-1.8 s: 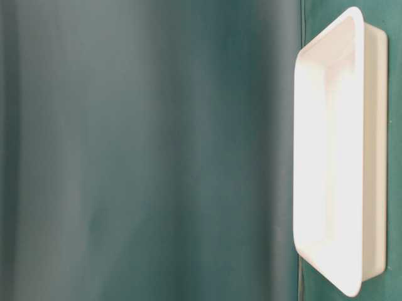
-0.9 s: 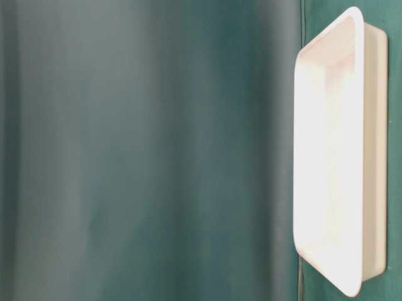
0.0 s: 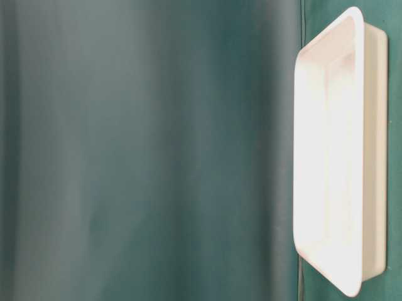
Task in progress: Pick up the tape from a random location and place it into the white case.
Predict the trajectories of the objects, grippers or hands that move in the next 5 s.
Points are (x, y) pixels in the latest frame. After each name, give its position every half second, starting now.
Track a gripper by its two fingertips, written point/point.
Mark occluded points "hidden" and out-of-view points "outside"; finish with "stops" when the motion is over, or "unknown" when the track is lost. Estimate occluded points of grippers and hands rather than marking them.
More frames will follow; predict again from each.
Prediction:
left gripper: outside outside (104, 246)/(112, 249) (147, 242)/(154, 260) (211, 244)/(218, 279) (246, 265)/(256, 298) (246, 265)/(257, 298) (252, 267)/(265, 299) (296, 267)/(323, 300) (334, 267)/(373, 299) outside

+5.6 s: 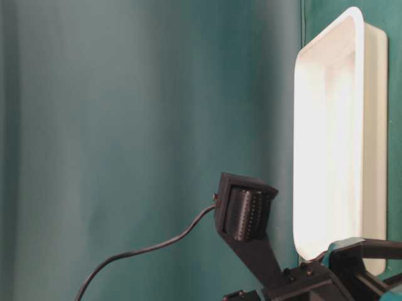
blue tape roll: hidden hidden hidden hidden (309, 276) (221, 277) (185, 277) (186, 278) (188, 274) (189, 268) (187, 267)
left gripper: outside outside outside outside (320, 285)/(335, 300) (230, 288)/(240, 300) (193, 290)/(200, 300) (194, 291)/(200, 300) (195, 281)/(201, 287) (195, 267)/(200, 270) (192, 260)/(195, 262)

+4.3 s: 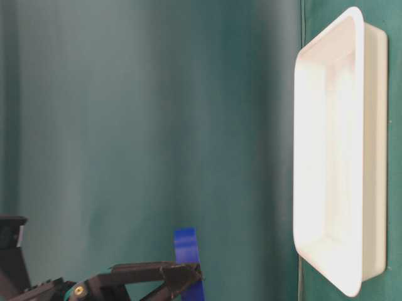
blue tape roll: (190, 268) (188, 267) (188, 246) (196, 181) (202, 144) (203, 145) (205, 146) (230, 147) (266, 149) (314, 154) (333, 155)
left gripper: (196, 270)/(201, 273) (193, 262)/(197, 264) (193, 237)/(196, 238) (203, 172)/(206, 171) (209, 133)/(213, 131) (210, 134)/(214, 133) (213, 134)/(216, 134) (239, 135)/(242, 134) (276, 138)/(279, 137) (327, 143)/(330, 143) (344, 143)/(349, 143)

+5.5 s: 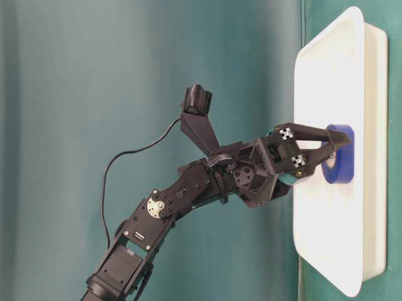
left gripper: (344, 140)/(352, 140) (305, 149)/(316, 141) (242, 162)/(253, 146) (254, 169)/(263, 162) (244, 190)/(250, 193) (160, 257)/(164, 267) outside outside outside outside outside

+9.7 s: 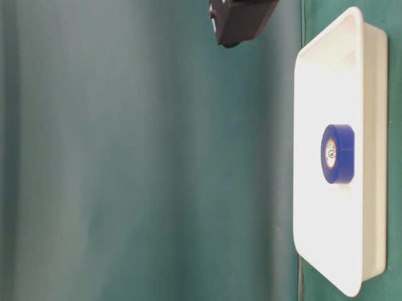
white tape roll: hidden hidden (372, 1) (325, 2) (307, 2) (308, 1) (302, 6) (294, 11) (286, 16) (267, 19) (247, 23)
right gripper: outside outside outside outside outside outside outside outside (288, 14)/(281, 26) (269, 19)/(265, 27) (251, 24)/(248, 28)

